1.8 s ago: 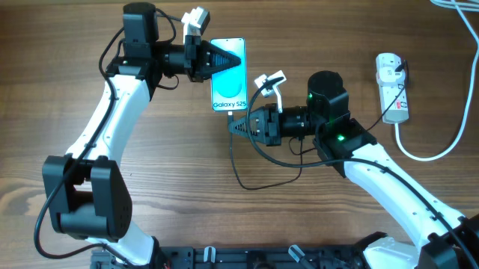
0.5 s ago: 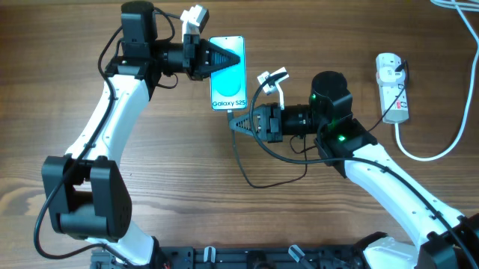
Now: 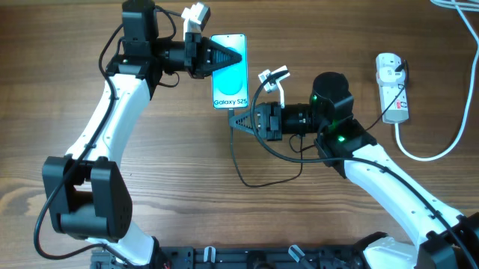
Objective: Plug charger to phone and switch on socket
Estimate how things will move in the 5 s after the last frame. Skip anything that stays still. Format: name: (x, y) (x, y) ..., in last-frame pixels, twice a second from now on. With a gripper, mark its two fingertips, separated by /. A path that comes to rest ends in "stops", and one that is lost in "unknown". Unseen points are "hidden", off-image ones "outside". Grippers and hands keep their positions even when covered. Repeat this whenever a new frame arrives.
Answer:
Galaxy phone with cyan screen: (229, 71) (231, 70) (234, 81) (224, 101) (222, 112) (222, 116) stops
robot's left gripper: (240, 60)/(240, 60) (241, 59)/(241, 59) (245, 66)/(245, 66) (226, 93)/(227, 92) (227, 104)/(227, 104) (225, 109)/(231, 107) (212, 110)/(222, 107) (188, 117)/(201, 113) (156, 97)/(185, 91) (145, 98)/(186, 90) (145, 98)/(186, 90)
robot's right gripper: (231, 120)/(231, 120) (233, 120)/(233, 120) (239, 125)/(242, 120) (251, 136)/(262, 134) (252, 135)/(264, 133) (253, 136)/(265, 133) (254, 137)/(267, 135) (255, 138)/(268, 135) (278, 127)/(292, 127) (352, 86)/(353, 86) (398, 64)/(398, 64)

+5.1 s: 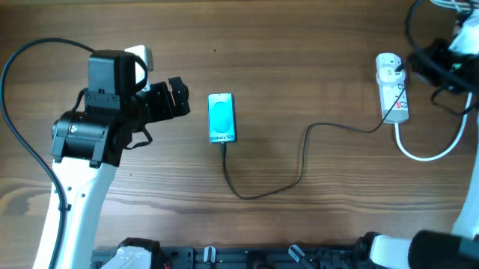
robot's right gripper: (412, 56)/(412, 56) (438, 61)/(438, 61) (425, 77)/(425, 77) (422, 81)/(422, 81) (413, 84)/(413, 84) (406, 86)/(406, 86) (405, 85)/(405, 85) (402, 83)/(402, 83) (402, 85)/(402, 85) (401, 91)/(401, 91) (440, 76)/(440, 76)

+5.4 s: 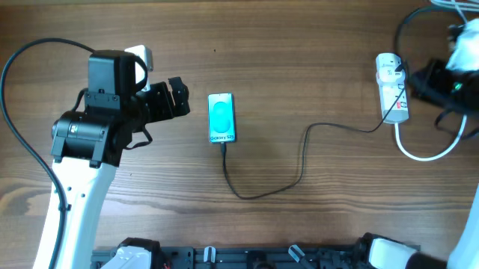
robot's left gripper: (145, 98)/(186, 90) (145, 98)/(186, 90) (145, 98)/(186, 90) (145, 98)/(186, 90) (145, 98)/(186, 90) (145, 98)/(186, 90) (145, 98)/(186, 90) (139, 98)/(181, 91) (99, 134)/(146, 128) (126, 130)/(165, 131) (135, 142)/(171, 141)
robot's right gripper: (406, 80)/(406, 81) (357, 129)/(401, 131) (357, 94)/(403, 90) (347, 124)/(393, 115) (344, 134)/(388, 127) (339, 140)/(379, 134) stops

